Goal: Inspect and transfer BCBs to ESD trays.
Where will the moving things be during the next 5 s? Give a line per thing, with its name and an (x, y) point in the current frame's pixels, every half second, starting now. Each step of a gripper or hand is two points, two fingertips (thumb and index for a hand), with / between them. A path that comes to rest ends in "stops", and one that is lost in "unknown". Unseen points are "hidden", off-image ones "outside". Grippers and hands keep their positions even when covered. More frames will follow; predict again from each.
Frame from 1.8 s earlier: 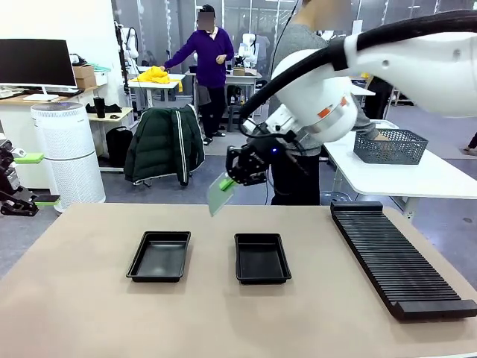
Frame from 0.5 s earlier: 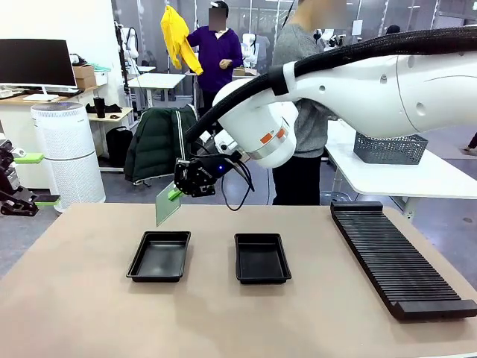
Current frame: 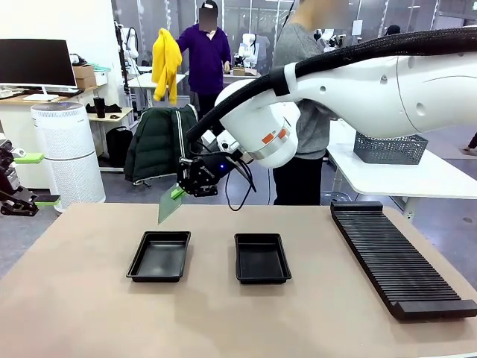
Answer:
green circuit board: (171, 202) (166, 211) (162, 230) (159, 242) (156, 249) (156, 253) (158, 255) (161, 255) (162, 260) stops
robot's right gripper: (174, 197)/(174, 197) (171, 203)/(170, 202) (166, 222)/(166, 222) (163, 236)/(162, 236) (161, 241)/(160, 241) (160, 244)/(159, 243) (166, 251)/(156, 243) (172, 251)/(153, 240) (178, 247)/(151, 235) (182, 244)/(151, 233) (187, 240)/(155, 232)

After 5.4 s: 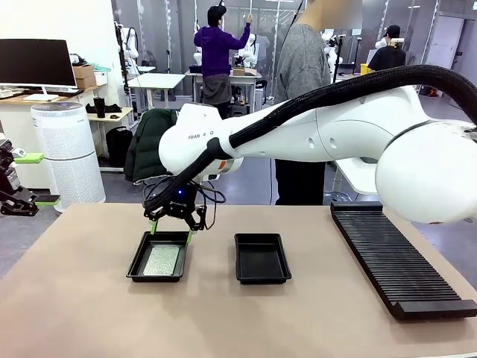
green circuit board: hidden hidden hidden hidden hidden hidden hidden (362, 161) (379, 201) (395, 242) (395, 244)
hand on the right: outside outside outside outside outside outside (344, 129)/(347, 134) (365, 150)/(370, 157) (381, 189)/(385, 195) (396, 227)/(400, 233) (402, 214)/(414, 224)
robot's left gripper: (42, 161)/(58, 198) (42, 161)/(58, 198) (42, 161)/(58, 198) (54, 157)/(65, 192) (75, 143)/(72, 173) (114, 157)/(95, 179) (136, 184)/(108, 197) (145, 206)/(113, 213) (149, 222)/(116, 224) (151, 233)/(118, 234) (154, 238)/(122, 237)
robot's right gripper: (187, 240)/(155, 232) (187, 240)/(155, 232) (187, 240)/(155, 232) (187, 237)/(155, 227) (193, 228)/(161, 214) (214, 224)/(182, 207) (223, 223)/(193, 204) stops

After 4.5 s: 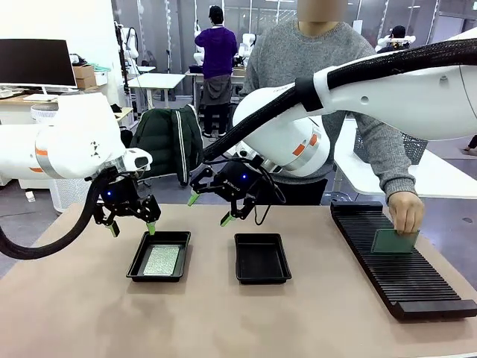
hand on the left: outside outside outside outside outside (281, 189)/(277, 198) (338, 151)/(336, 158) (378, 131)/(377, 137) (390, 132)/(390, 140) (388, 139)/(390, 148) (389, 139)/(390, 148)
hand on the right: (396, 227)/(400, 233) (402, 214)/(414, 224) (408, 201)/(427, 214) (321, 181)/(325, 185) (322, 172)/(324, 176) outside outside outside outside outside outside
robot's left gripper: (151, 233)/(118, 234) (154, 238)/(122, 237) (155, 240)/(124, 241) (153, 247)/(122, 248) (154, 248)/(123, 249) (154, 248)/(122, 249) (154, 248)/(122, 249) (145, 254)/(133, 254) (143, 255)/(136, 255) (141, 254)/(140, 254) (141, 254)/(140, 254)

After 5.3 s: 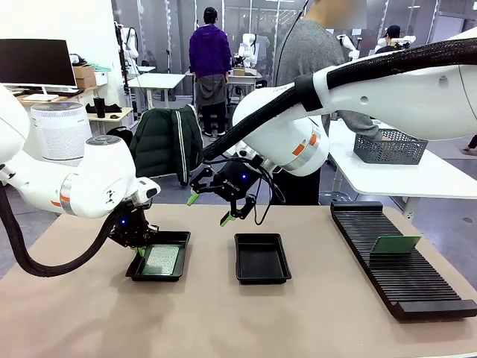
green circuit board: (161, 260) (152, 260) (138, 261) (119, 261) (85, 262) (66, 263) stops
black plastic tray: (159, 256) (149, 256) (133, 256) (113, 257) (78, 257) (60, 258) stops
hand on the left: (389, 139)/(391, 148) (391, 137)/(391, 145) (394, 133)/(392, 141) (396, 131)/(392, 137) outside outside outside (360, 119)/(356, 125) outside outside outside
robot's left gripper: (141, 254)/(140, 254) (141, 254)/(140, 254) (133, 252)/(132, 252) (97, 254)/(96, 254) (60, 253)/(59, 253) (39, 255)/(38, 255) (41, 256)/(40, 256) (41, 256)/(40, 256) (53, 252)/(27, 255) (54, 252)/(28, 254) (54, 241)/(22, 245)

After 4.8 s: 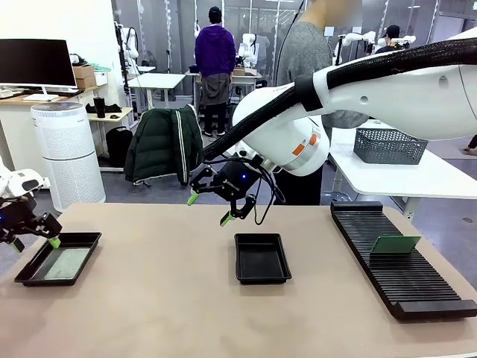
robot's left gripper: (56, 247)/(24, 250) (51, 230)/(18, 234) (48, 217)/(13, 220) (48, 217)/(13, 220) (48, 217)/(13, 220) (48, 217)/(13, 220) (48, 216)/(13, 220) stops
robot's right gripper: (220, 223)/(190, 203) (220, 223)/(190, 203) (220, 223)/(190, 203) (220, 223)/(190, 203) (220, 223)/(190, 203) (220, 223)/(191, 203) (250, 206)/(217, 189) (296, 192)/(261, 179) (344, 186)/(311, 182) (393, 179)/(368, 186) (432, 183)/(425, 199)

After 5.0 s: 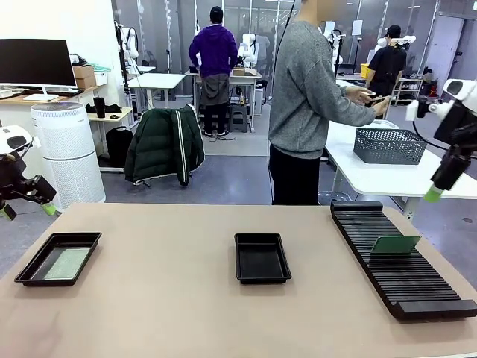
hand on the left: (388, 98)/(390, 103) (386, 100)/(388, 104) (375, 102)/(376, 107) (371, 103)/(372, 111) (359, 114)/(360, 121) (344, 126)/(345, 133) (336, 120)/(338, 127) (329, 129)/(329, 137) (305, 180)/(301, 186) (305, 186)/(301, 192) (308, 189)/(304, 196)
hand on the right: (374, 92)/(372, 99) (359, 99)/(360, 104) (363, 98)/(361, 104) (366, 101)/(365, 107) (364, 111)/(365, 115) (361, 121)/(365, 124) (342, 116)/(346, 120) (330, 113)/(334, 119) outside outside outside
robot's right gripper: (432, 183)/(425, 199) (453, 181)/(465, 207) (452, 186)/(475, 214) (453, 186)/(476, 214) (447, 187)/(469, 215) (426, 209)/(447, 236) (409, 220)/(428, 246) (399, 228)/(415, 253) (395, 228)/(410, 253) (394, 227)/(408, 251) (393, 230)/(406, 251)

